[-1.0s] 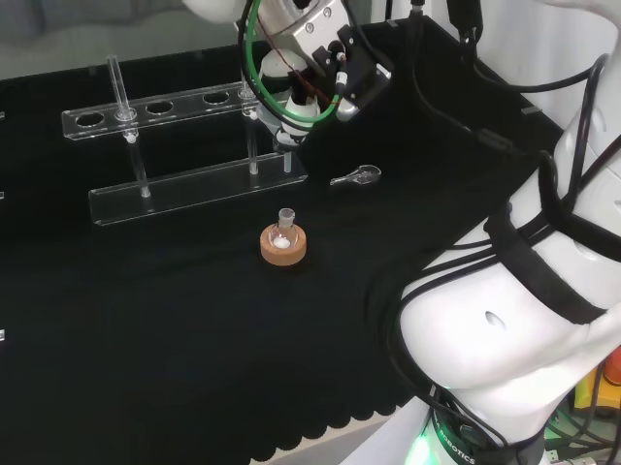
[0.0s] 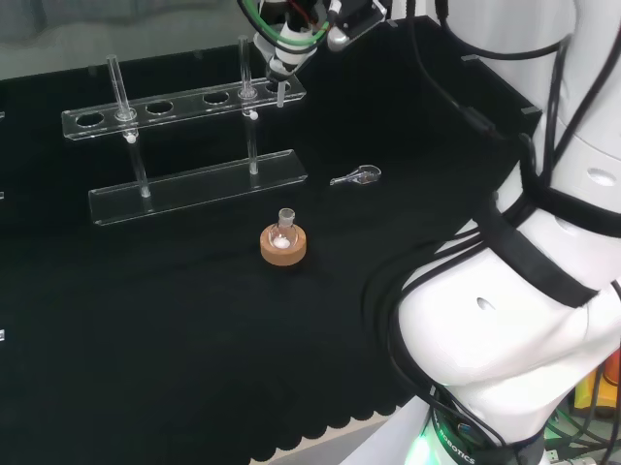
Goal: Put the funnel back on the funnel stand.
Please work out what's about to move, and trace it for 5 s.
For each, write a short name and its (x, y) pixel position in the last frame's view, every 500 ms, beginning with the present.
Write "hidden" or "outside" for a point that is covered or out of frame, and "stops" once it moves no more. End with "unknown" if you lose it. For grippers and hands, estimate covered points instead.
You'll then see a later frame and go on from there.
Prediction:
translucent plastic funnel: (283, 60) (304, 46) (299, 35) (298, 32) (294, 33) (290, 41) (286, 53) (283, 67) (280, 80) stops
robot's hand: (276, 56) (295, 41) (290, 32) (290, 29) (285, 31) (279, 40) (278, 51) (275, 62) (275, 71) (269, 57) (276, 43)

